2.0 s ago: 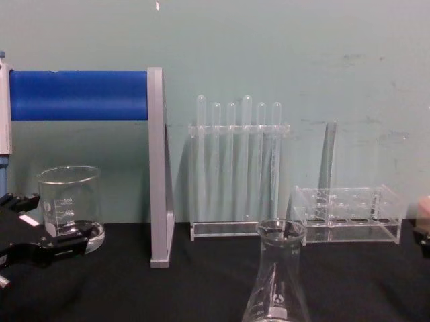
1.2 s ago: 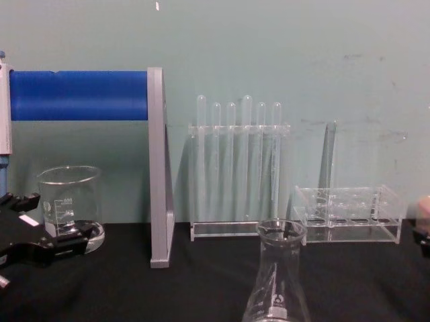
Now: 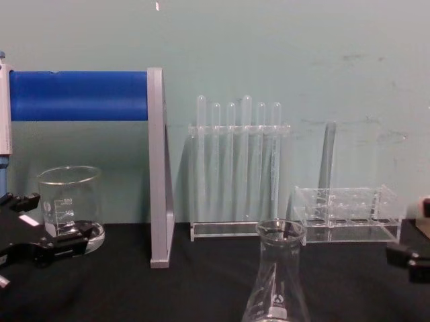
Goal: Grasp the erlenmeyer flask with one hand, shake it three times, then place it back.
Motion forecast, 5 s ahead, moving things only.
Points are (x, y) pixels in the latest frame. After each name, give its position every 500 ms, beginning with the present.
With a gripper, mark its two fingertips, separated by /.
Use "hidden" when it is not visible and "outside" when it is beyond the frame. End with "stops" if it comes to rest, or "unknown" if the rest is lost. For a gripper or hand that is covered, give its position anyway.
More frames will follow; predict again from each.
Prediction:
glass erlenmeyer flask: (277, 301) (277, 301) (277, 301) (277, 301) (277, 301) (277, 301) (277, 301) (277, 301) (277, 301) (277, 302) (293, 264)
right gripper: (389, 254)/(425, 208) (340, 270)/(368, 225) (302, 276)/(325, 236) (274, 277)/(293, 238) (259, 278)/(280, 239) (257, 279)/(278, 240) (257, 279)/(278, 240) (258, 276)/(278, 242) (259, 272)/(277, 245) (261, 268)/(276, 249) (277, 225)/(296, 211)

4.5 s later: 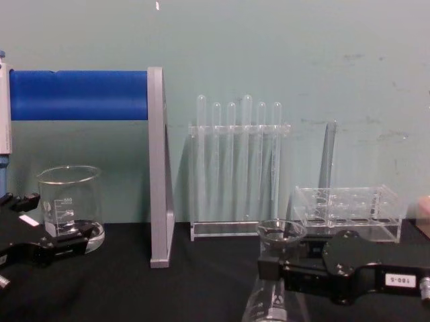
glass erlenmeyer flask: (277, 302) (294, 261) (310, 220) (317, 198) (307, 202) (269, 211) (264, 210) (314, 203) (319, 205) (324, 207) (271, 208)
right gripper: (261, 268)/(276, 249) (279, 222)/(297, 208) (296, 176)/(318, 167) (303, 151)/(327, 144) (293, 156)/(318, 150) (251, 164)/(278, 157) (244, 164)/(271, 157) (295, 159)/(322, 152) (301, 160)/(328, 153) (307, 162)/(335, 154) (252, 163)/(278, 155)

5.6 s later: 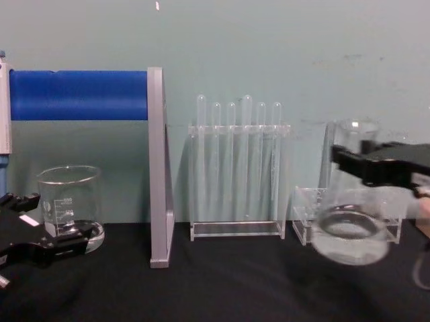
glass erlenmeyer flask: (352, 199) (391, 203) (326, 208) (289, 208) (350, 205) (402, 206) (369, 214) (296, 220) (268, 223) (265, 232) (262, 245)
right gripper: (334, 154)/(362, 148) (375, 158)/(404, 152) (308, 163)/(336, 155) (270, 164)/(296, 156) (331, 160)/(359, 153) (386, 161)/(411, 156) (352, 168)/(378, 162) (277, 175)/(303, 167) (248, 179)/(273, 171) (245, 187)/(269, 178) (243, 200)/(265, 188)

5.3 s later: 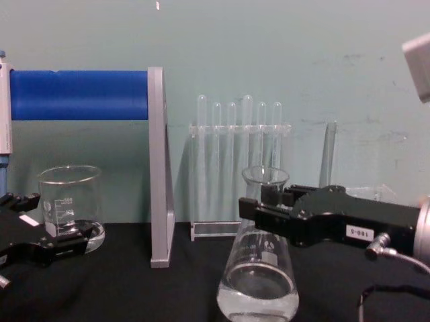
glass erlenmeyer flask: (261, 252) (266, 268) (265, 277) (266, 284) (265, 290) stops
right gripper: (242, 208)/(263, 195) (247, 226)/(267, 211) (247, 236)/(266, 220) (248, 244)/(266, 229) (247, 252)/(265, 235) (246, 253)/(264, 237) (246, 253)/(264, 237) (246, 253)/(264, 237) (246, 253)/(264, 237) (243, 260)/(268, 238) (239, 263)/(273, 235)

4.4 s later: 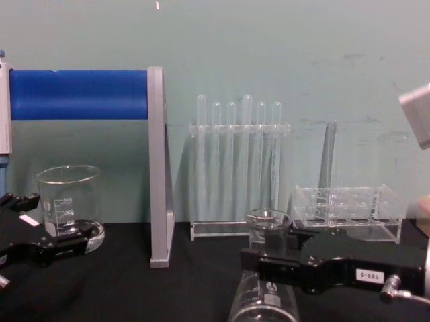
right gripper: (243, 259)/(267, 238) (239, 264)/(273, 235) (240, 264)/(274, 236) (257, 273)/(291, 241) (278, 279)/(310, 243) (337, 233)/(378, 213) (359, 223)/(410, 210) (347, 245)/(398, 232) (344, 250)/(394, 236) stops

